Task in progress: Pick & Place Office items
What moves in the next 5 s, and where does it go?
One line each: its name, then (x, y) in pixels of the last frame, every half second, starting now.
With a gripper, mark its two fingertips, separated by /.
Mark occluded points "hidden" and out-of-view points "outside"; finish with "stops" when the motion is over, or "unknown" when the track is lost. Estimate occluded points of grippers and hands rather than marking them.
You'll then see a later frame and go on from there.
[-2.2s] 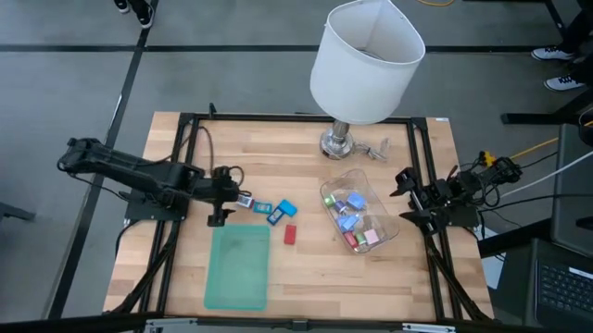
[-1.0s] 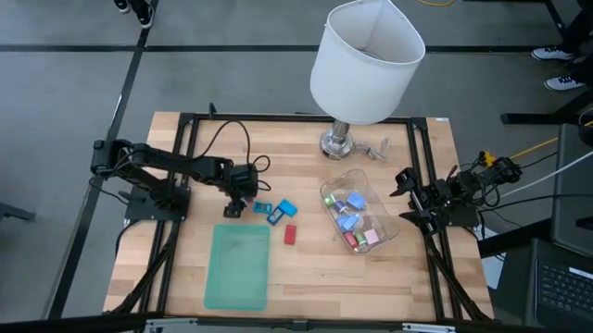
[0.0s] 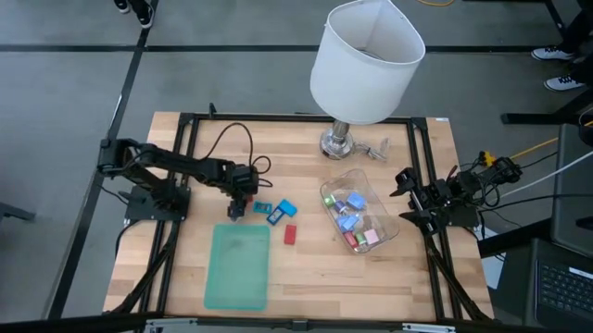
red rectangular eraser: (247, 199) (250, 194) (238, 214) (239, 231) (241, 249) (242, 266) stops
teal labelled eraser: (262, 207) (262, 207) (262, 207) (262, 207) (262, 207) (262, 207) (262, 207) (262, 208) (263, 208) (268, 198) (268, 192)
robot's left gripper: (247, 191)/(247, 204) (250, 192)/(252, 198) (245, 211)/(243, 217) (230, 244)/(229, 253) (239, 251)/(236, 263) (256, 214)/(256, 227) (261, 192)/(264, 205) (259, 198)/(258, 212) (262, 205)/(260, 218) (271, 201)/(272, 207) (267, 195)/(263, 201)

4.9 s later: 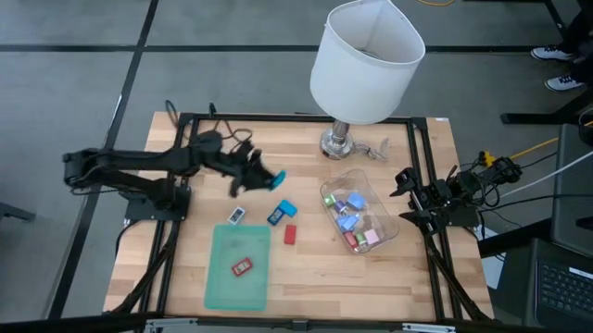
teal labelled eraser: (277, 180) (230, 239) (233, 248) (238, 253) stops
white labelled eraser: (236, 216) (236, 216) (236, 216) (236, 216) hidden (236, 216) hidden hidden hidden (268, 180) (226, 263)
robot's left gripper: (278, 180)/(275, 186) (229, 237)/(227, 244) (232, 246)/(232, 254) (236, 243)/(237, 260) (252, 221)/(255, 232) (224, 196)/(236, 203) (231, 212)/(242, 221) (229, 213)/(240, 222) (232, 212)/(238, 217) (268, 185)/(269, 189) (223, 263)/(220, 269)

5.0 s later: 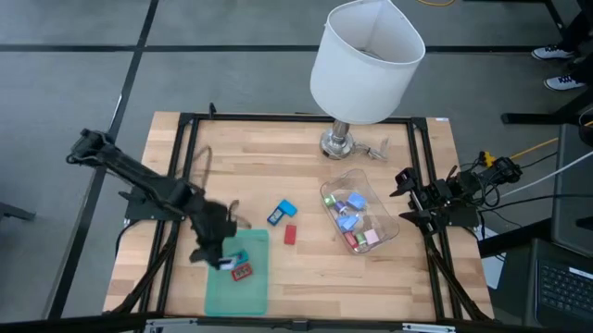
red rectangular eraser: (242, 272) (243, 265) (245, 257) stops
teal labelled eraser: (238, 258) (240, 252) (241, 245) stops
white labelled eraser: (226, 263) (231, 249) (236, 235) (239, 229) hidden (238, 231) stops
green plastic tray: (237, 272) (239, 264) (241, 256) stops
robot's left gripper: (223, 263)/(220, 269) (227, 246)/(228, 253) (231, 232)/(235, 244) (232, 232)/(236, 243) (256, 231)/(256, 238) (270, 182)/(276, 190) (279, 196)/(288, 208) (275, 206)/(283, 219) (275, 207)/(283, 221) (272, 205)/(282, 220) (270, 210)/(277, 220)

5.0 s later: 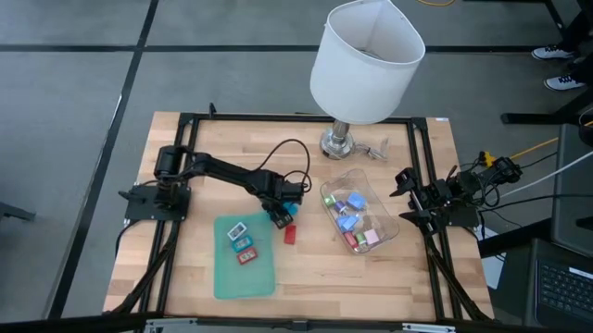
red rectangular eraser: (247, 256) (246, 255) (246, 255) hidden hidden hidden hidden hidden (237, 244) stops
teal labelled eraser: (243, 244) (242, 243) (242, 243) hidden (242, 243) hidden hidden hidden (233, 235) stops
white labelled eraser: (237, 231) (236, 231) (236, 231) hidden (236, 231) (236, 231) (227, 229) hidden (224, 228) stops
dark blue labelled eraser: hidden hidden (282, 204) (252, 263) hidden hidden hidden hidden (250, 258) stops
plain light blue eraser: (290, 207) (300, 198) (305, 195) stops
robot's left gripper: (270, 210)/(277, 220) (295, 196)/(298, 201) (282, 211)/(281, 216) (254, 268)/(255, 277) (257, 279)/(258, 287) (251, 260)/(252, 268) (245, 245)/(251, 264) (254, 249)/(261, 268) (281, 200)/(292, 215) (289, 189)/(286, 204) (297, 194)/(289, 208)

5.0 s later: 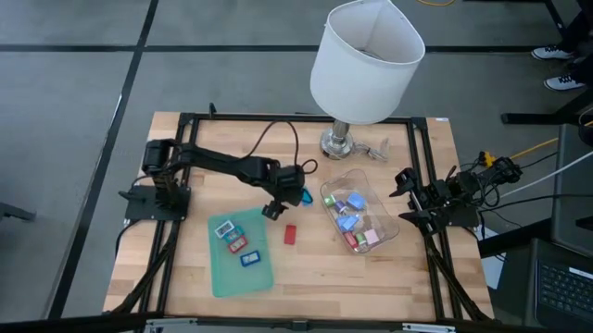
red rectangular eraser: (237, 244) (237, 244) (237, 244) (237, 244) (237, 244) (237, 244) (237, 244) (237, 244) (238, 244) (244, 249) (248, 251)
teal labelled eraser: (233, 235) (233, 235) (233, 235) (233, 235) (233, 235) (233, 235) (233, 235) (234, 235) (234, 235) (241, 240) (247, 240)
white labelled eraser: (224, 228) (224, 228) (224, 228) (224, 228) (224, 228) (224, 228) (224, 228) (224, 228) (224, 228) (243, 224) (254, 226)
plain light blue eraser: (305, 195) (305, 195) (304, 197) (304, 199) hidden (328, 168) (294, 182) (264, 207) hidden (236, 291) (236, 280)
green plastic tray: (240, 253) (240, 253) (240, 253) (240, 253) (240, 253) (240, 253) (240, 253) (240, 253) (241, 253) (251, 252) (256, 252)
robot's left gripper: (296, 194)/(289, 208) (299, 192)/(289, 204) (317, 189)/(308, 200) (310, 197)/(301, 207) (307, 200)/(306, 207) (331, 172)/(332, 179) (312, 152)/(315, 162) (252, 230)/(255, 240) (239, 291)/(241, 301) (243, 290)/(244, 300) (239, 270)/(241, 279)

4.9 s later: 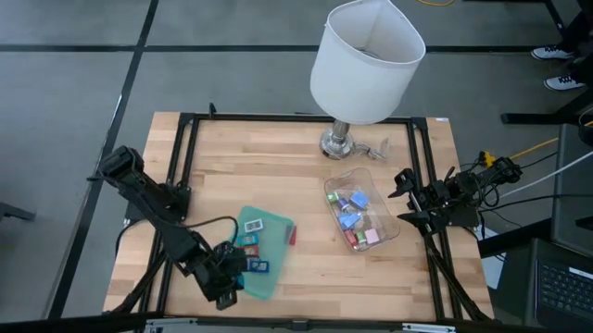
red rectangular eraser: (248, 251) (248, 251) (240, 260) (233, 263) (235, 254) (229, 237) (224, 226) stops
teal labelled eraser: (247, 240) (247, 240) (248, 251) (241, 256) (243, 245) (234, 227) (229, 217) stops
white labelled eraser: (254, 226) (254, 226) (257, 241) (251, 248) (249, 236) (242, 218) (234, 207) (233, 205) hidden (233, 205) (233, 205)
dark blue labelled eraser: (258, 266) (258, 266) (240, 272) (232, 275) (235, 266) (231, 247) (230, 236) stops
plain light blue eraser: (236, 280) hidden hidden hidden hidden hidden hidden hidden (216, 247) stops
green plastic tray: (256, 252) (256, 252) (243, 268) (235, 274) (234, 265) (233, 247) (230, 237) stops
robot's left gripper: (242, 278)/(243, 288) (242, 266)/(244, 274) (224, 269)/(227, 277) (213, 272)/(218, 279) (216, 261)/(222, 267) (211, 246)/(219, 250) (210, 240)/(219, 244) (220, 230)/(234, 235) (273, 186)/(286, 191) (300, 200)/(314, 210) (293, 228)/(310, 232)

